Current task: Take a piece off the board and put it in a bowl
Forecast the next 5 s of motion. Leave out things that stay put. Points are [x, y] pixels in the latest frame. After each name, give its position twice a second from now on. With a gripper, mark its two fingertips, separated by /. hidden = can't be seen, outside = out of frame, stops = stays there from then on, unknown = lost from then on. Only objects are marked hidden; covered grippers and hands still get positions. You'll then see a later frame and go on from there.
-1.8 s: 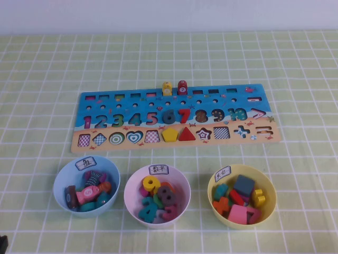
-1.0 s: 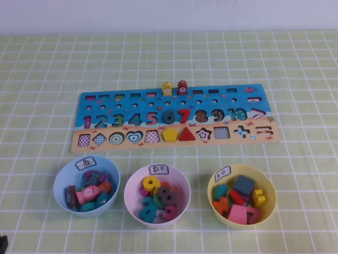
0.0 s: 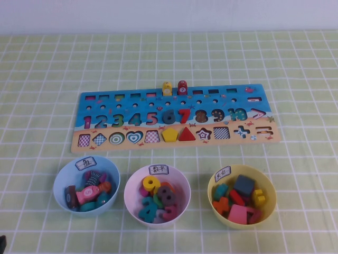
red triangle piece: [187, 135] [187, 135] [187, 135] hidden hidden hidden [187, 135] [188, 135] [192, 133] [195, 133] [195, 133]
blue and tan puzzle board: [175, 118] [175, 118] [175, 118] [175, 118] [175, 118] [175, 118] [175, 118] [176, 118] [181, 117] [183, 117] [183, 117]
robot's right gripper: outside outside [271, 78]/[271, 78] [203, 112]/[208, 105] [184, 141]/[196, 127] [181, 142]/[194, 129] [180, 139]/[191, 128] [183, 139]/[191, 130] [191, 138]/[198, 129] [194, 129]/[197, 125] [189, 133]/[204, 117]

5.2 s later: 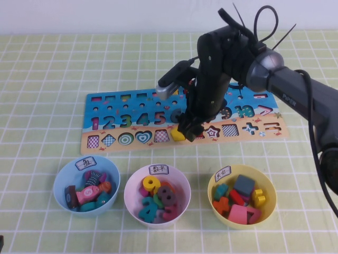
red triangle piece: [195, 133] [195, 133] [195, 133] hidden hidden hidden [239, 188] [239, 188] stops
robot's right gripper: [190, 137]/[204, 122] [189, 140]/[203, 127] [190, 135]/[199, 127] [191, 110]/[201, 102] [229, 132]/[241, 122] [248, 184]/[259, 175] [241, 187]/[253, 176] [232, 158]/[233, 157] [271, 172]/[271, 172] [317, 167]/[317, 167] outside

